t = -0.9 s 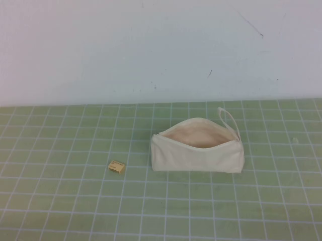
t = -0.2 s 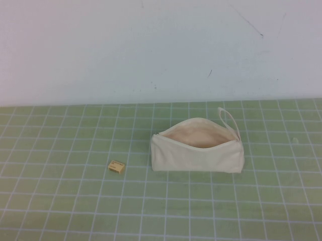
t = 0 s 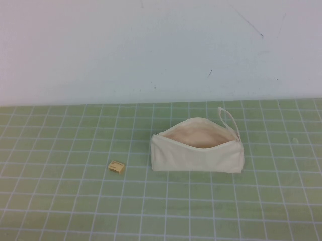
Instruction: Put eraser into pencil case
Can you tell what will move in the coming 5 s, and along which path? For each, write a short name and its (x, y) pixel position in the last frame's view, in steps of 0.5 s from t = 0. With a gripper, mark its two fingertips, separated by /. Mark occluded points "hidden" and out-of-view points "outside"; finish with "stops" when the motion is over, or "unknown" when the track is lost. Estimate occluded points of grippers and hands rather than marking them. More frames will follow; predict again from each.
robot's left gripper: outside outside (16, 215)/(16, 215) (44, 146)/(44, 146) (101, 150)/(120, 158) (110, 150)/(128, 158) (109, 163)/(126, 171) (110, 156)/(121, 161) (176, 84)/(189, 87) (202, 119)/(214, 123) (193, 104)/(198, 107)

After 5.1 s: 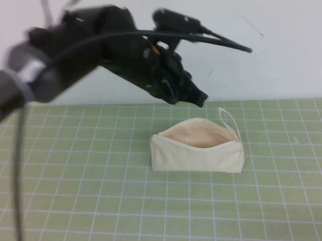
robot's left gripper: (188, 96)/(190, 97) (130, 132)/(130, 132) (37, 198)/(37, 198) outside outside outside stops

